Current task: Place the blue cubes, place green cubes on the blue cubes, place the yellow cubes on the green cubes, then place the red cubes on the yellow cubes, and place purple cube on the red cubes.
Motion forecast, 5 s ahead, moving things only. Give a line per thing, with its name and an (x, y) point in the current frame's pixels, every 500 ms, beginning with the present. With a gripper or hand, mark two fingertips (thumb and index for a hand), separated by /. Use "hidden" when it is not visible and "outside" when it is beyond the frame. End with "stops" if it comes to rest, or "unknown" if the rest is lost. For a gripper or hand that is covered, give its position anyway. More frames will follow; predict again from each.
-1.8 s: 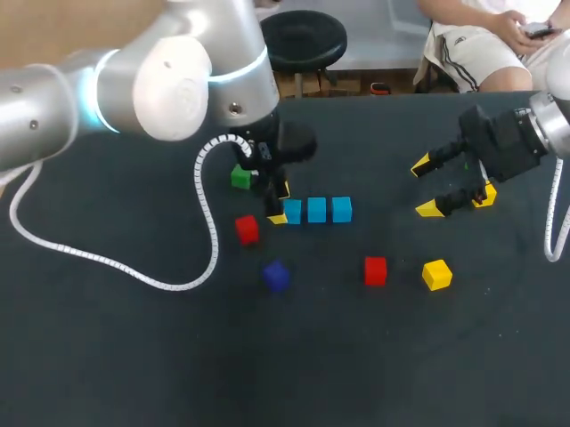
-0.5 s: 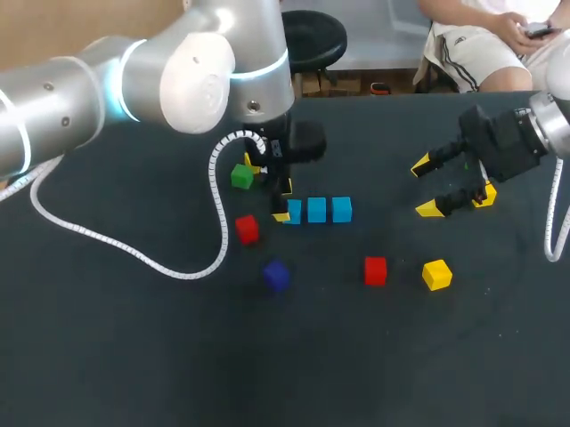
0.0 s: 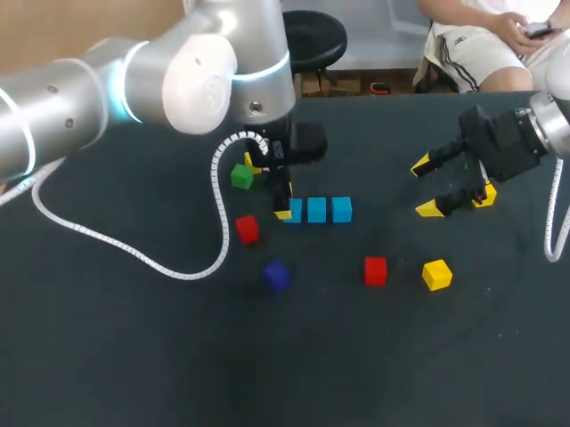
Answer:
robot's left gripper: (286, 197)/(285, 216) (286, 203)/(286, 215) (284, 211)/(286, 224) (283, 209)/(285, 222) (282, 206)/(285, 219) (283, 204)/(285, 216) (283, 209)/(285, 221) (285, 205)/(286, 217) stops

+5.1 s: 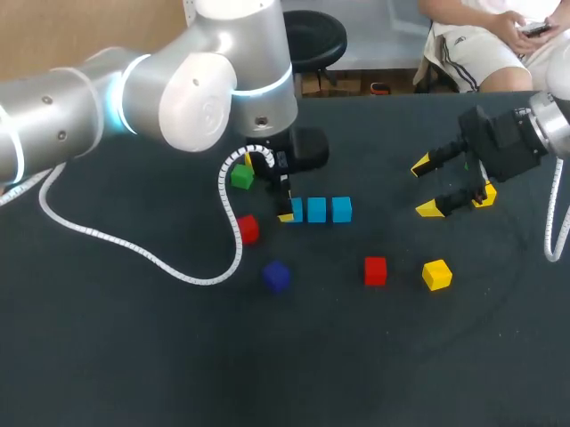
robot's left gripper: (285, 205)/(286, 218) (284, 207)/(286, 219) (285, 207)/(286, 219) (287, 205)/(288, 218) (285, 206)/(286, 218) (285, 208)/(286, 220) (284, 204)/(286, 225) (283, 187)/(284, 225) (253, 175)/(257, 216) (247, 174)/(252, 217) (244, 171)/(245, 214)

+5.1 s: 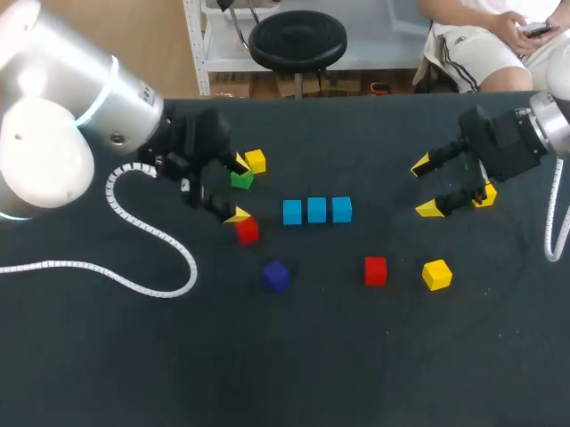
robot's left gripper: (244, 173)/(244, 216) (246, 170)/(245, 212) (246, 170)/(245, 212) (247, 169)/(246, 211) (253, 157)/(248, 200) (255, 154)/(249, 195) stops
robot's right gripper: (420, 210)/(415, 173) (420, 210)/(415, 173) (420, 210)/(415, 173) (420, 210)/(415, 173) (420, 210)/(415, 173) (420, 210)/(415, 173) (420, 210)/(415, 173) (420, 208)/(418, 172) (468, 182)/(477, 147) (474, 168)/(494, 135) (474, 162)/(494, 137)

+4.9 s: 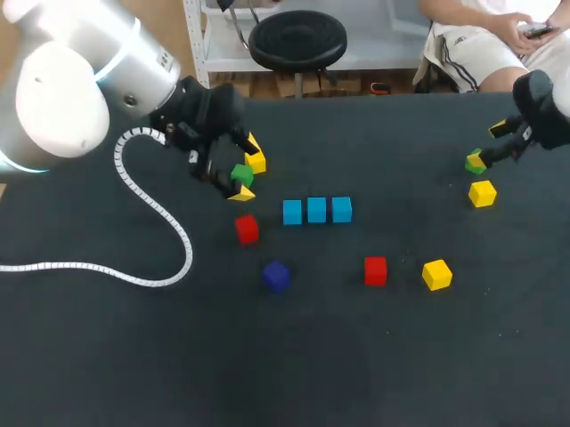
green cube: (478, 162) (478, 162) (478, 162) (472, 161) (465, 160) (442, 158) (414, 172) (402, 185) stops
hand on the left: (532, 20)/(538, 45) (529, 21)/(538, 45) (524, 23)/(537, 46) (524, 24)/(537, 47) (524, 24)/(536, 47) (524, 23)/(535, 47) (522, 21)/(533, 47) (521, 20)/(530, 47) (524, 22)/(527, 46) stops
robot's right gripper: (473, 161)/(493, 135) (476, 170)/(495, 146) (475, 171)/(491, 147) (469, 170)/(480, 150) (461, 168)/(462, 159) (432, 169)/(429, 159) (413, 178)/(409, 168) (395, 202)/(393, 191) (401, 204)/(394, 175) (404, 197)/(400, 175) (401, 196)/(397, 177)

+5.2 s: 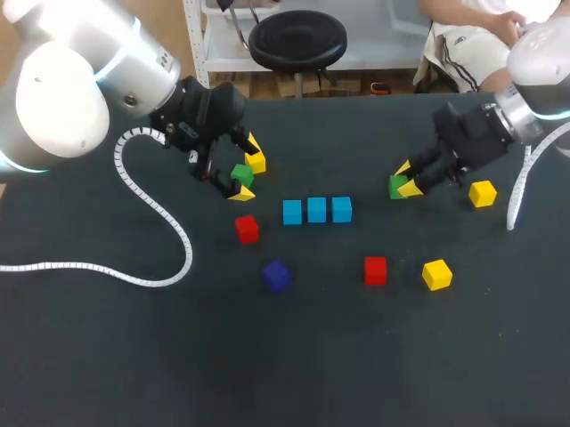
green cube: (399, 187) (400, 183) (384, 183) (366, 185) (359, 184) (352, 192) (336, 202) (332, 201) stops
robot's right gripper: (401, 191)/(398, 180) (401, 188)/(398, 176) (385, 188)/(384, 175) (365, 189)/(363, 175) (361, 189)/(359, 175) (358, 197)/(356, 183) (335, 212)/(334, 198) (332, 205)/(331, 192) stops

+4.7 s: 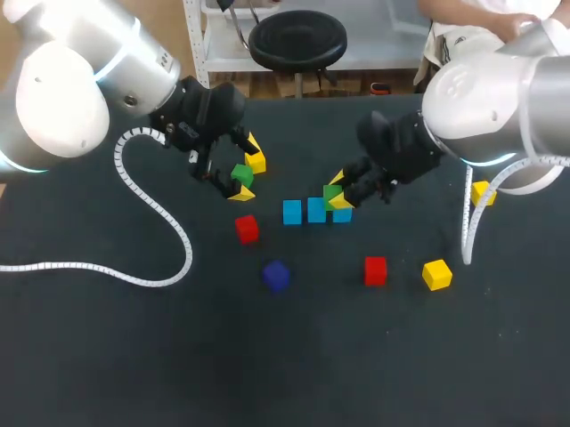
hand on the left: (538, 20)/(520, 41) (533, 20)/(518, 42) (526, 21)/(518, 41) stops
robot's left gripper: (255, 154)/(249, 195) (255, 154)/(249, 195) (255, 154)/(249, 195) (255, 154)/(249, 195) (255, 154)/(249, 195) (255, 154)/(249, 195) (255, 154)/(249, 195) (255, 154)/(249, 195) (252, 151)/(246, 193) (233, 144)/(224, 184) (234, 144)/(222, 179)
robot's right gripper: (334, 203)/(333, 190) (332, 203)/(331, 190) (332, 203)/(332, 190) (332, 210)/(331, 182) (348, 208)/(340, 169) (367, 208)/(359, 168) (378, 196)/(369, 158) (385, 194)/(377, 155) stops

